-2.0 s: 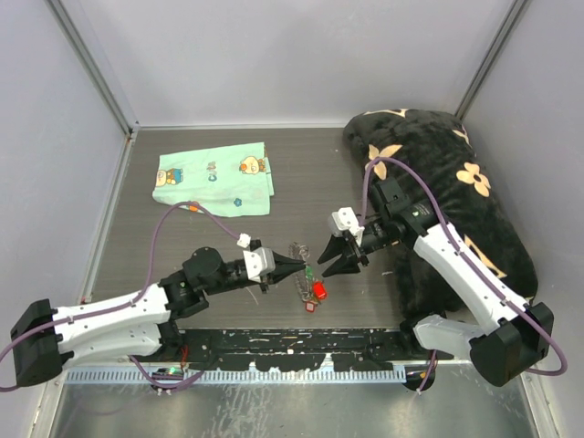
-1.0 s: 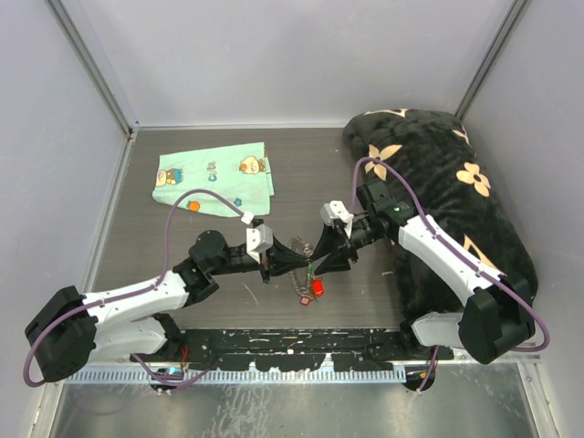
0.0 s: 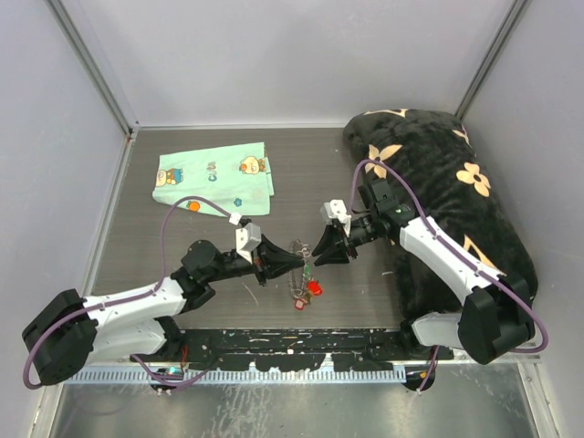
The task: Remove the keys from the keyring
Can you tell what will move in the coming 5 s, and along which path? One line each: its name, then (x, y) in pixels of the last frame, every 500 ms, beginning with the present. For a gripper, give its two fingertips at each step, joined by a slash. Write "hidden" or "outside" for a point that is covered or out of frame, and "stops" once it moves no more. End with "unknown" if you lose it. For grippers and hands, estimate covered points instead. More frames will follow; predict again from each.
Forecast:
robot's left gripper: (304, 259)/(304, 261) (303, 258)/(303, 259) (300, 257)/(300, 259) (302, 259)/(302, 260) (298, 256)/(299, 258) (295, 260)/(296, 261) (295, 262)/(296, 263) (297, 264)/(297, 266) (299, 267)/(299, 269) stops
robot's right gripper: (314, 264)/(312, 256) (309, 274)/(305, 259) (308, 275)/(303, 263) (306, 271)/(303, 264) (307, 264)/(306, 263) (309, 265)/(308, 263) (309, 264)/(309, 263) (310, 265)/(310, 263) stops

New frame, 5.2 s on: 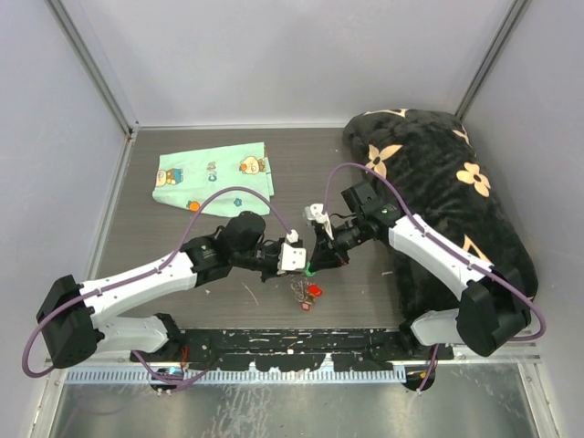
robot's right gripper: (310, 269)/(309, 267) (310, 269)/(309, 267) (310, 272)/(310, 271) (311, 276)/(310, 273) (315, 276)/(311, 266) (317, 284)/(313, 276) (314, 280)/(312, 276) (313, 284)/(311, 278) (312, 290)/(308, 283) (311, 288)/(308, 284) (311, 284)/(310, 283)

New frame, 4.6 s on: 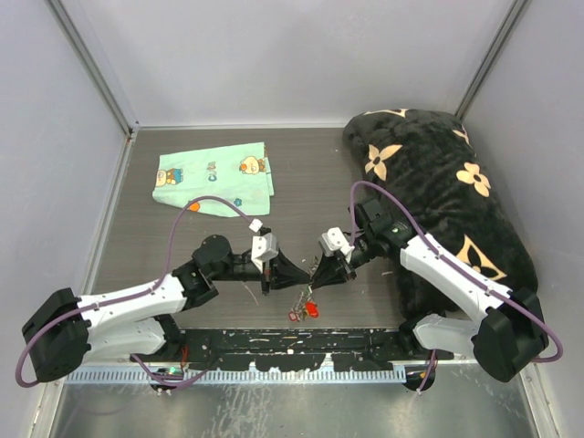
keyring with red and green tagged keys: (308, 296) (308, 293) (308, 290) (309, 283) (308, 278) (308, 276) (310, 273) stops
robot's left gripper: (310, 277)/(310, 278) (307, 279)/(307, 281) (306, 274)/(306, 276) (307, 269)/(307, 270) (305, 262)/(305, 264) (307, 260)/(308, 261) (308, 253)/(308, 254) stops
robot's right gripper: (310, 287)/(309, 284) (312, 284)/(310, 281) (313, 280)/(311, 273) (316, 273)/(314, 263) (318, 280)/(313, 265) (315, 278)/(311, 261) (315, 273)/(312, 257) (317, 262)/(316, 254) (316, 266)/(314, 253) (315, 261)/(314, 253) (315, 267)/(313, 255)

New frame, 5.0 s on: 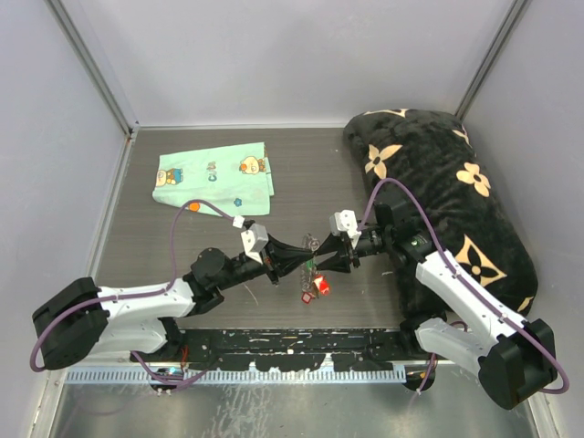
keyring with red and green tagged keys: (314, 272) (314, 271) (314, 270) (313, 271) (315, 272) (317, 274) (325, 271) (331, 275) stops
robot's left gripper: (312, 252)/(312, 253) (316, 251)/(316, 253) (314, 251)/(314, 253) (313, 253)/(314, 255) (316, 257)/(316, 259) (316, 257)/(317, 258) (293, 246)/(301, 265) (302, 254)/(311, 276) (319, 263)/(323, 278) (322, 259)/(325, 270) (326, 263)/(328, 273)
robot's right gripper: (315, 267)/(313, 255) (314, 266)/(312, 256) (317, 266)/(315, 252) (319, 270)/(316, 257) (319, 265)/(316, 255) (317, 259)/(317, 259) (325, 258)/(325, 258) (332, 261)/(332, 261) stops

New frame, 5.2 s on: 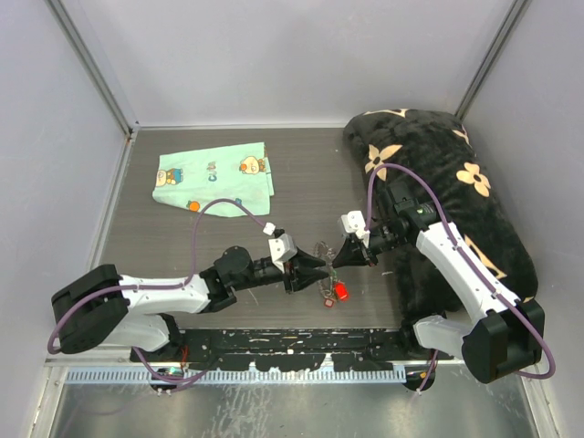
keyring with red and green tagged keys: (329, 276) (330, 276) (330, 277) (330, 276) (330, 277) (325, 277) (317, 274) (309, 277) (305, 271) stops
robot's left gripper: (326, 263)/(328, 273) (328, 262)/(331, 268) (329, 264)/(330, 268) (329, 263)/(331, 267) (330, 265)/(330, 267) (323, 264)/(324, 266) (315, 258)/(316, 260) (312, 261)/(312, 263) (310, 260)/(310, 262) (309, 258)/(309, 260) (305, 259)/(306, 260)
robot's right gripper: (332, 264)/(332, 264) (332, 264)/(332, 264) (332, 265)/(332, 265) (332, 265)/(332, 265) (331, 266)/(331, 266) (331, 271)/(327, 258) (322, 262)/(321, 257) (315, 270)/(313, 263) (311, 279)/(308, 270) (310, 273)/(308, 267) (312, 268)/(312, 266)

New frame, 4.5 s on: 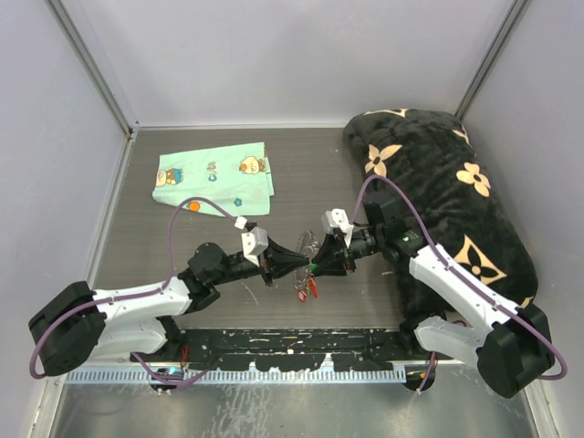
keyring with red and green tagged keys: (308, 267) (308, 269) (309, 271) (309, 273) (309, 275) stops
robot's left gripper: (308, 258)/(309, 260) (305, 259)/(305, 260) (305, 262)/(305, 264) (305, 262)/(306, 264) (306, 265)/(306, 266) (307, 270)/(307, 272) stops
robot's right gripper: (310, 273)/(309, 267) (312, 268)/(312, 266) (314, 265)/(314, 264) (317, 265)/(317, 263) (323, 266)/(323, 264) (321, 270)/(321, 269) (319, 271)/(318, 270) stops

